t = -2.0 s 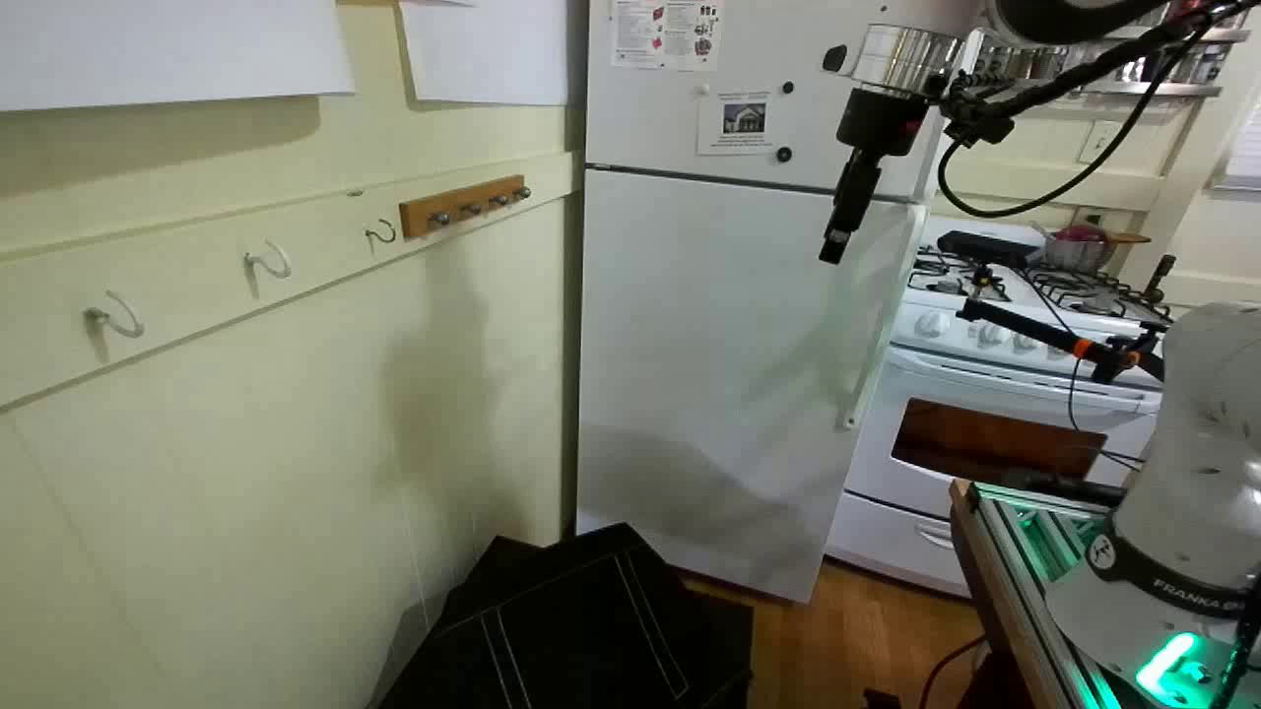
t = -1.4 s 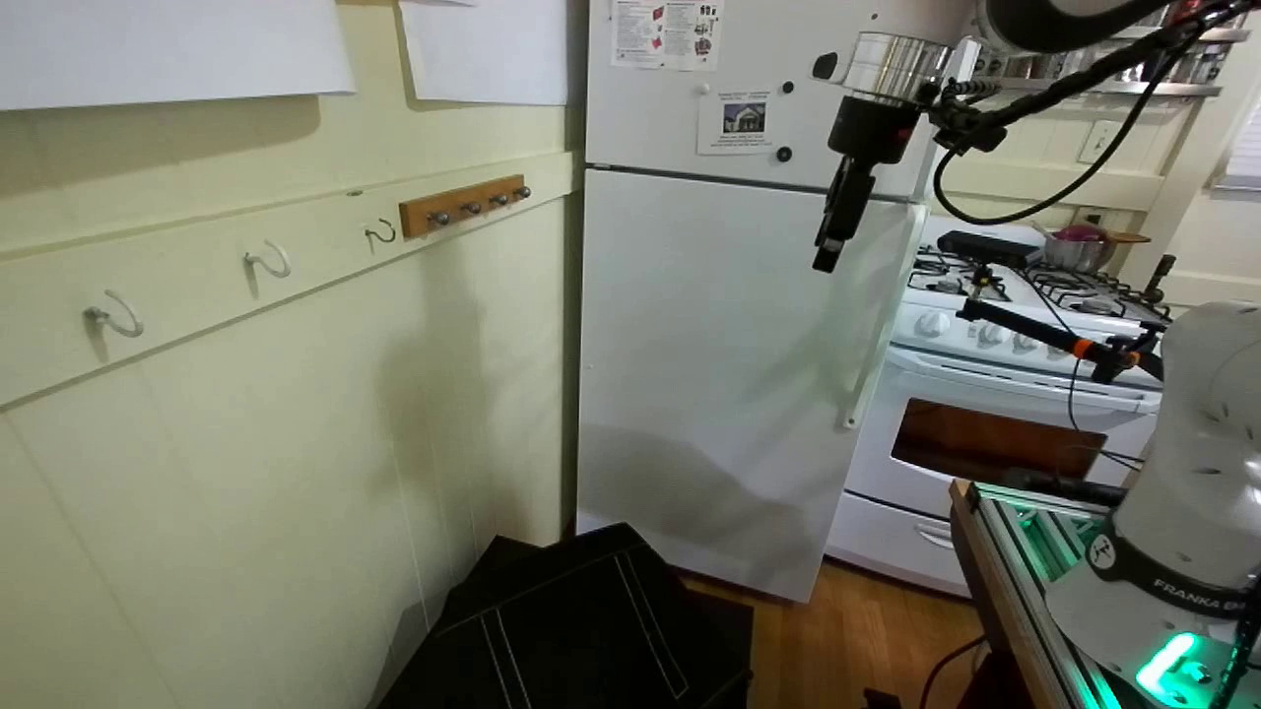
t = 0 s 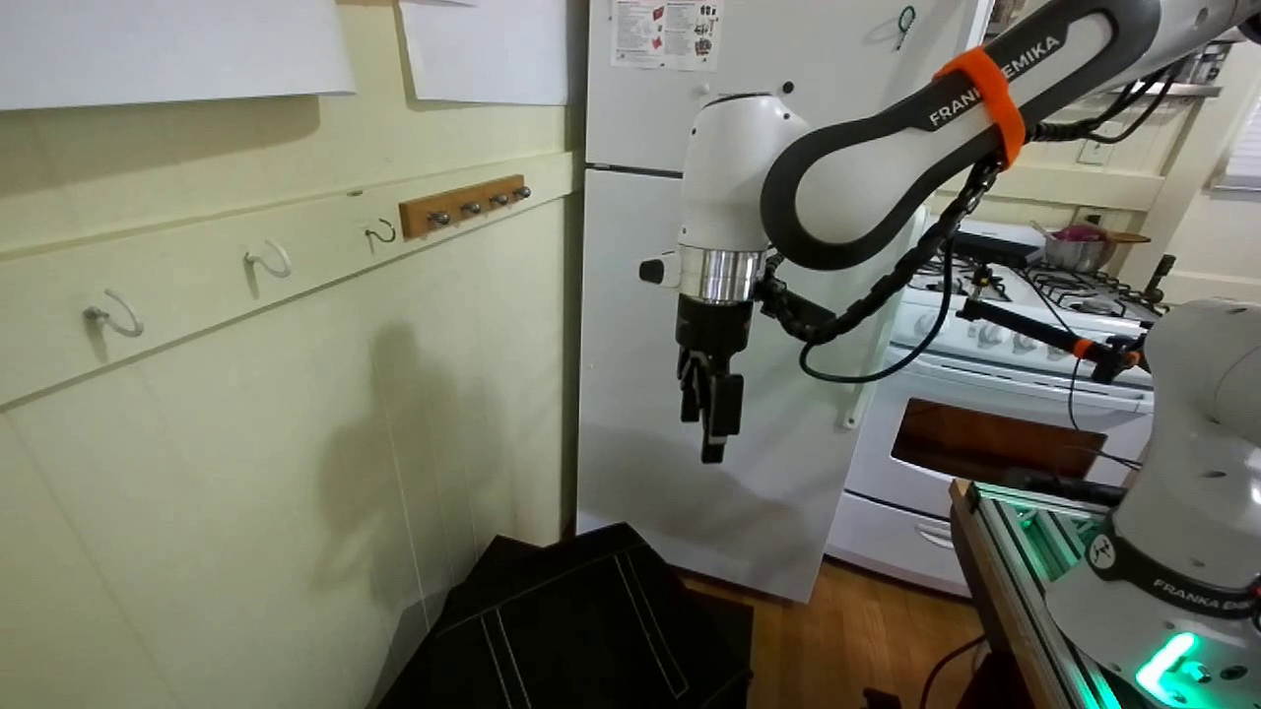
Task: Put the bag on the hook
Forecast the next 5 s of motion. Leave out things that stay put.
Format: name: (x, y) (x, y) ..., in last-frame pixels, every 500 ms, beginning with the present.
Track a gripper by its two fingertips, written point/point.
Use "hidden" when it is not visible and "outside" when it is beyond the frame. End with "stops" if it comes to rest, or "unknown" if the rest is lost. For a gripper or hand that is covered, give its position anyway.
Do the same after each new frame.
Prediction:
gripper: (690, 422)/(711, 460) (684, 447)/(706, 486) (661, 530)/(688, 574) (629, 590)/(658, 637) (620, 592)/(648, 638) (622, 629)/(648, 677) (582, 666)/outside (559, 685)/outside (559, 690)/outside outside outside

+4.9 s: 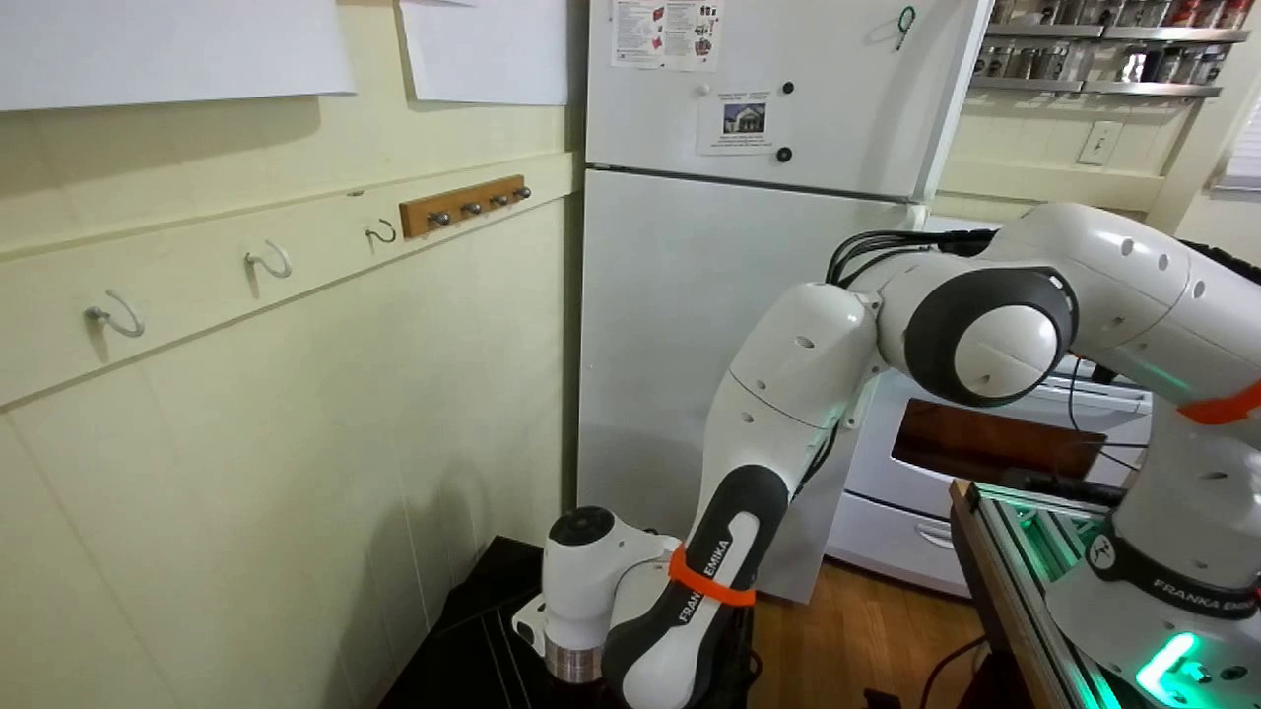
black tote bag: (571, 636) (571, 636) (571, 636) (571, 636) (571, 636) (570, 635) (567, 633) (566, 629) (564, 623) (556, 611) (547, 598)
gripper: outside outside outside outside outside (542, 678)/(541, 683) (544, 615)/(543, 620) (552, 539)/(550, 543) (559, 503)/(557, 508) (560, 487)/(558, 491) (557, 377)/(555, 380)

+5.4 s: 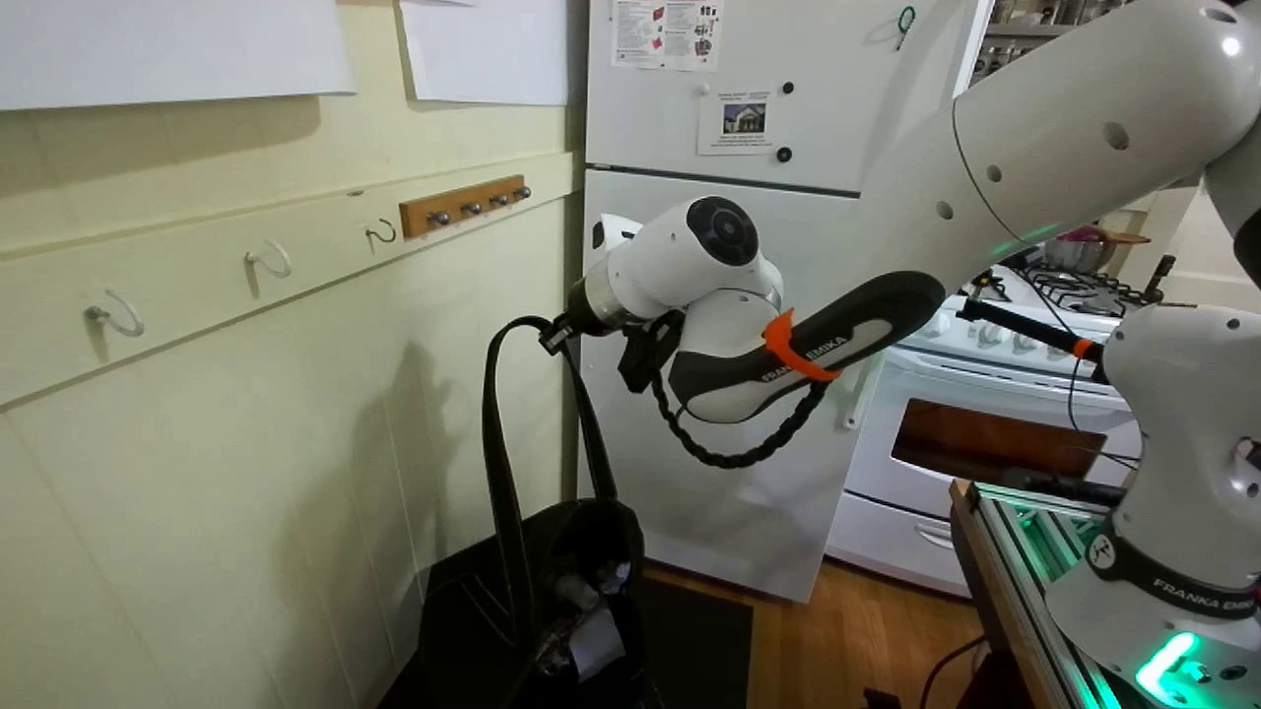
black tote bag: (540, 587) (540, 570) (540, 554) (537, 526) (534, 498) (528, 480) (520, 485) (515, 490) (499, 507) stops
gripper: (547, 337)/(545, 340) (534, 302)/(531, 304) (532, 271)/(528, 273) (521, 220)/(517, 222) (507, 170)/(503, 171) (493, 158)/(489, 160) (470, 170)/(466, 172) (451, 179)/(447, 181) (411, 214)/(407, 216) stops

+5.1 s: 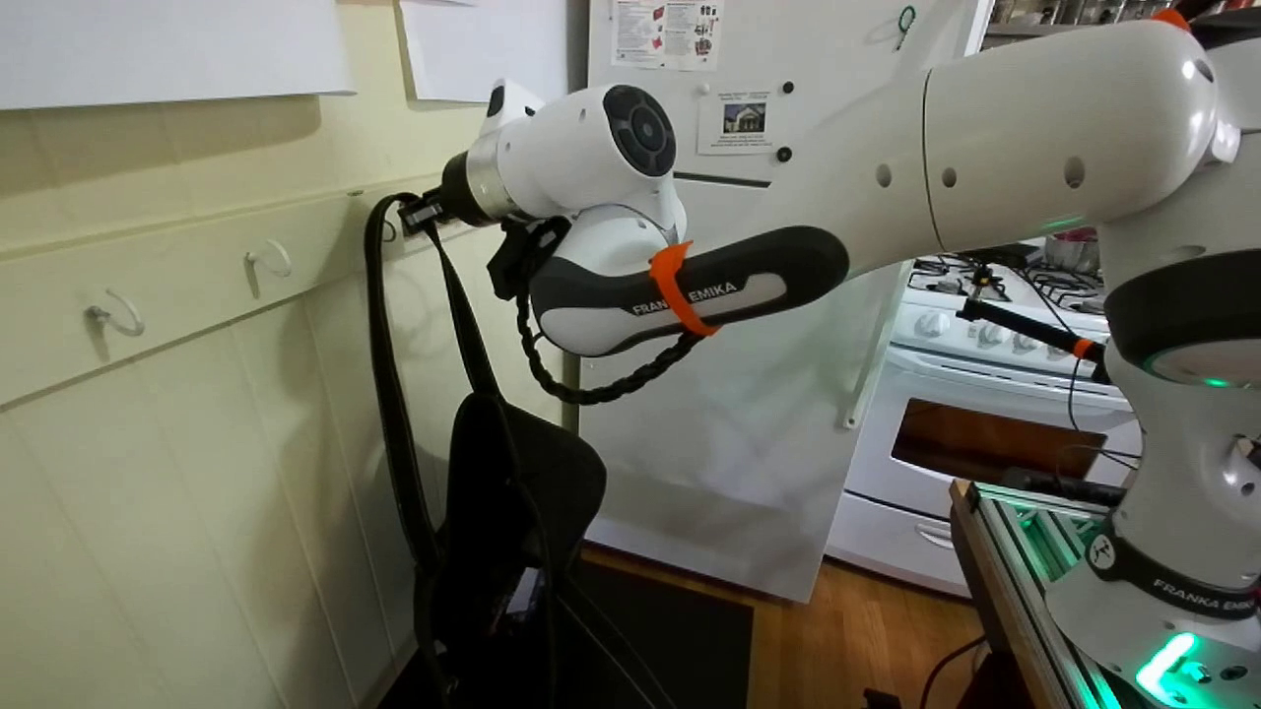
gripper: (414, 212)/(410, 215) (409, 200)/(404, 202) (405, 198)/(401, 200) (402, 205)/(397, 207) (401, 208)/(393, 212) (418, 193)/(377, 212) (435, 185)/(378, 210) (422, 201)/(364, 223) (412, 216)/(355, 238) (431, 197)/(375, 218) (452, 198)/(400, 219)

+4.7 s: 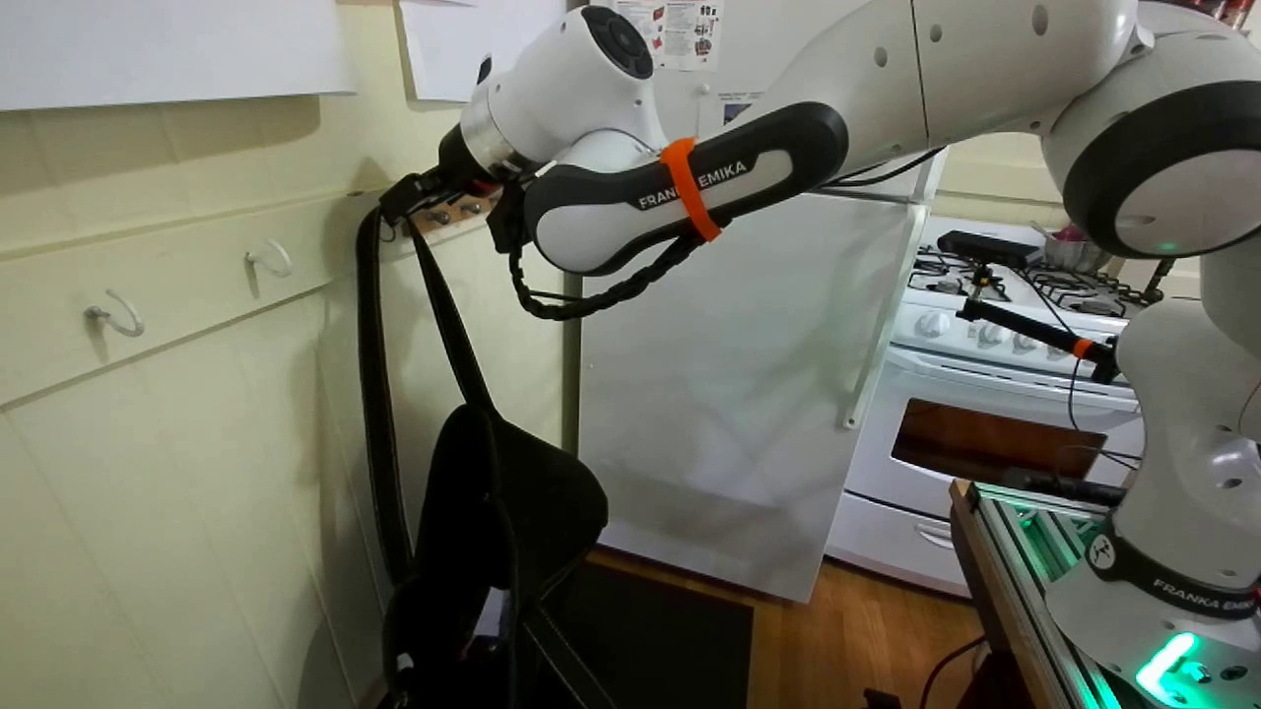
black tote bag: (479, 524) (488, 515) (498, 508) (510, 508) (518, 512) stops
gripper: (443, 197)/(390, 219) (455, 195)/(403, 214) (445, 193)/(390, 211) (456, 206)/(402, 228) (457, 215)/(405, 241) (457, 234)/(409, 261) (458, 248)/(413, 277) (485, 275)/(443, 305) (536, 288)/(499, 319) (584, 298)/(554, 329) (618, 301)/(592, 330)

